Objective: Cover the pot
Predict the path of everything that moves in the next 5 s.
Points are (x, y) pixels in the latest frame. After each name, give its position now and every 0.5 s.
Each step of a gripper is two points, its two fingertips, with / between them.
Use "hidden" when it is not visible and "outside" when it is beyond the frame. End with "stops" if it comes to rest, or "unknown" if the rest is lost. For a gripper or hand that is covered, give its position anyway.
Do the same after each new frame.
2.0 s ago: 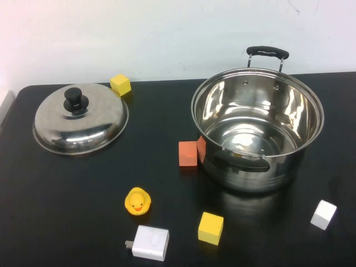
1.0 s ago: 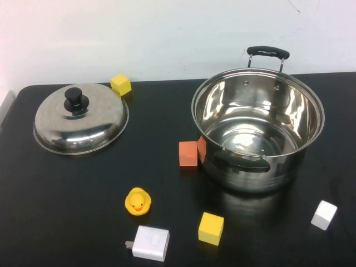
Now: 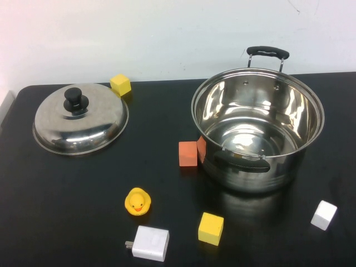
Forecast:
steel lid with black knob: (81, 118) (81, 118) (81, 118) (81, 118) (81, 118) (81, 118) (82, 117) (88, 88) (150, 59) (241, 87) (261, 100)
robot's left gripper: outside outside outside outside (29, 33)/(59, 33) (65, 84)/(90, 84) (71, 94)/(92, 93) (63, 67)/(81, 67) (170, 23)/(189, 33) (234, 45)/(253, 52) (256, 66)/(274, 76)

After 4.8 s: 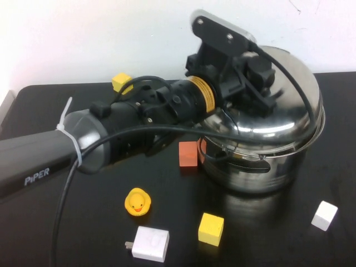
steel lid with black knob: (260, 98) (264, 101) (268, 104) (268, 106) (262, 106) (257, 107) (264, 111) (261, 110) (257, 108) stops
robot's left gripper: (254, 59)/(273, 68) (256, 66)/(274, 76) (273, 60)/(291, 70) (259, 60)/(278, 67) (247, 60)/(265, 66) (259, 71)/(276, 80) (267, 74)/(284, 82) (254, 73)/(272, 77) (235, 65)/(269, 74) outside (104, 19)/(104, 19)

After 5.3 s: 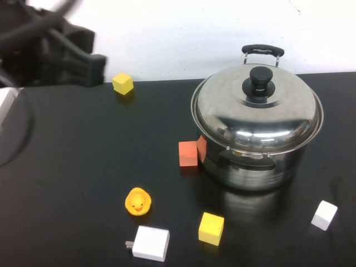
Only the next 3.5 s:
robot's left gripper: (94, 33)/(94, 33) outside outside outside outside outside outside outside

